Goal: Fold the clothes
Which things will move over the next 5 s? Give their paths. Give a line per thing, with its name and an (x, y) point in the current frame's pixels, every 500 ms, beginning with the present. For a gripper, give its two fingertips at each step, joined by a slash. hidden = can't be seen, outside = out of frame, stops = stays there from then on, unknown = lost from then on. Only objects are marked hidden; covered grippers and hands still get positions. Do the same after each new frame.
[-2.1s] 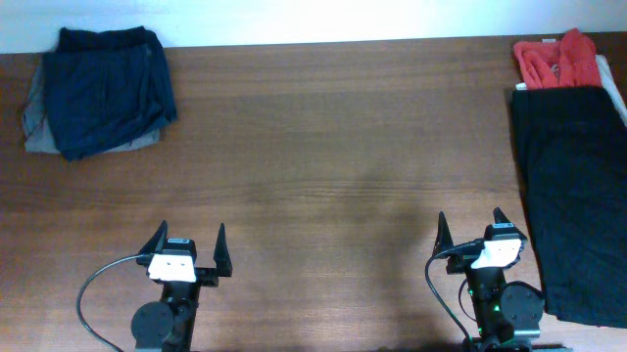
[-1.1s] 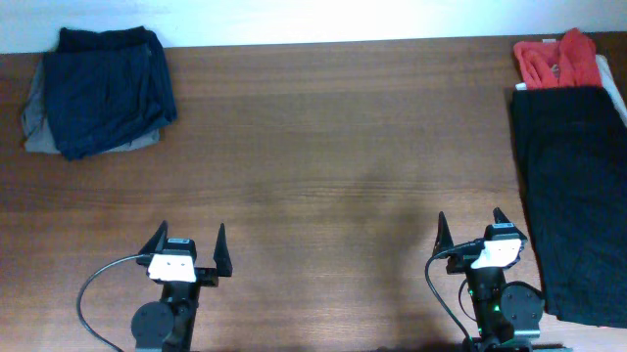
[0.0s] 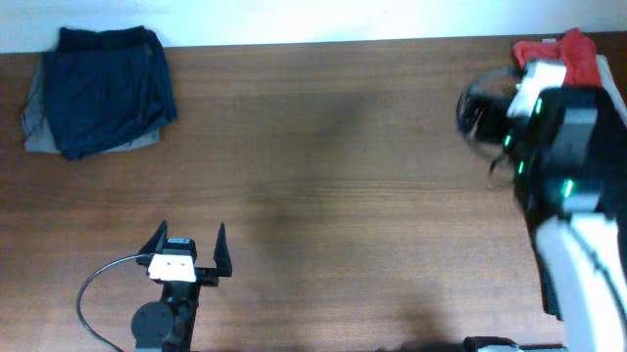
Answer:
black shorts: (580, 203) (580, 203) (580, 203) (582, 200) (548, 192) (458, 183) (369, 175) (337, 172) (345, 173) (361, 180) (375, 188)
robot's right gripper: (477, 86)/(533, 94) (522, 120)/(571, 118) (518, 126)/(549, 123) (550, 117)/(551, 117) (607, 53)/(608, 53) (277, 114)/(300, 103) (408, 134)/(462, 130) (403, 212)/(438, 221) (415, 221)/(416, 221) (493, 167)/(498, 168) (488, 125)/(540, 142)

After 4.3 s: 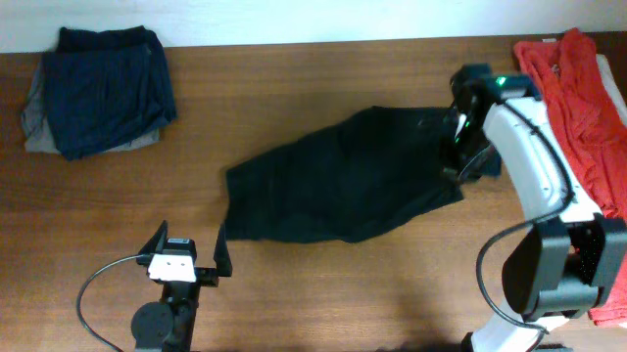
black shorts: (355, 177) (369, 185) (384, 192) (396, 198) (396, 198) (399, 198) (343, 200) (300, 193) (318, 189) (332, 191) (331, 191)
robot's left gripper: (162, 223)/(216, 224) (162, 223)/(217, 224) (164, 222)/(218, 224) (195, 201)/(247, 223) (245, 174)/(286, 181) (254, 211)/(295, 207) (261, 217)/(261, 217) (185, 151)/(185, 151) (320, 166)/(320, 166) (343, 180)/(374, 188) (297, 210)/(330, 223)
robot's right gripper: (458, 181)/(458, 181) (476, 157)/(532, 167) (590, 142)/outside (606, 149)/outside stops

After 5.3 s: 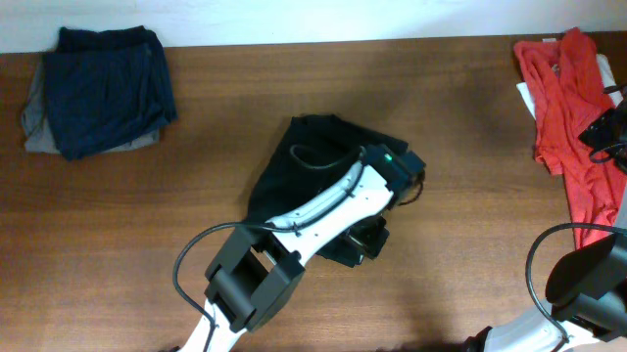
black shorts: (328, 190) (328, 190) (329, 190) (346, 203) (350, 207) (351, 208) (352, 210) stops
robot's left gripper: (321, 220)/(360, 247) (313, 226)/(342, 247) (333, 228)/(333, 228) (391, 248)/(399, 253) (335, 217)/(340, 219) (372, 257)/(372, 257) (309, 242)/(309, 242) (329, 231)/(333, 232) (363, 183)/(373, 184) (374, 144)/(403, 151) (392, 180)/(392, 180)

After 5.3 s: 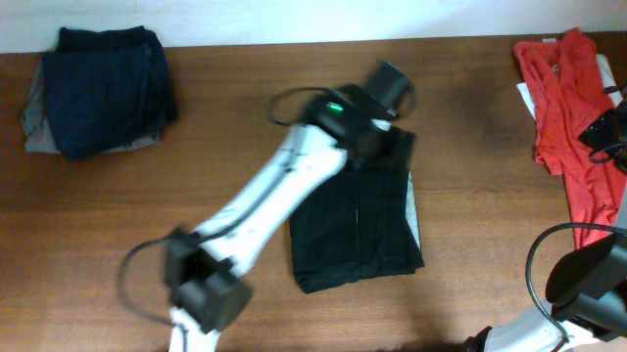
black shorts: (354, 213) (354, 213) (354, 213) (324, 190) (242, 129) (157, 83) (125, 70) (112, 85) (117, 93) stops
robot's left gripper: (352, 140)/(402, 150) (249, 171)/(294, 166) (284, 238)/(308, 235) (286, 216)/(286, 216) (187, 120)/(187, 120) (126, 68)/(126, 68) (82, 51)/(82, 51) (47, 80)/(47, 80) (32, 74)/(64, 57) (71, 140)/(82, 134) (18, 61)/(56, 40)

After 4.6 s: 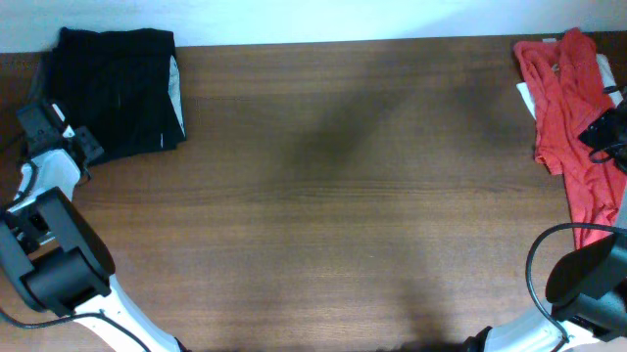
robot's left gripper: (69, 150)/(79, 144) (41, 58)/(87, 35) (101, 109)/(143, 98) (65, 153)/(129, 133) (129, 272)/(188, 253) (171, 233)/(229, 245) (153, 221)/(207, 217) (151, 227)/(204, 221) stops
robot's right gripper: (606, 149)/outside (606, 149)/outside (606, 149)/outside (606, 149)/outside (607, 149)/outside (607, 149)/outside (607, 149)/outside (607, 149)/outside (606, 149)/outside (611, 116)/outside (598, 194)/outside

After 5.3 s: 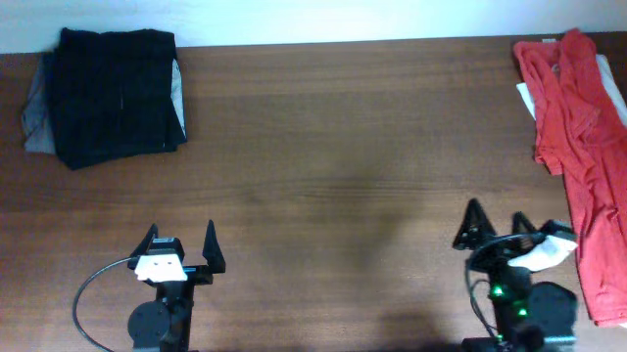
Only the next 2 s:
robot's right gripper: (474, 200)/(517, 213) (441, 212)/(491, 210) (437, 216)/(489, 208) stops

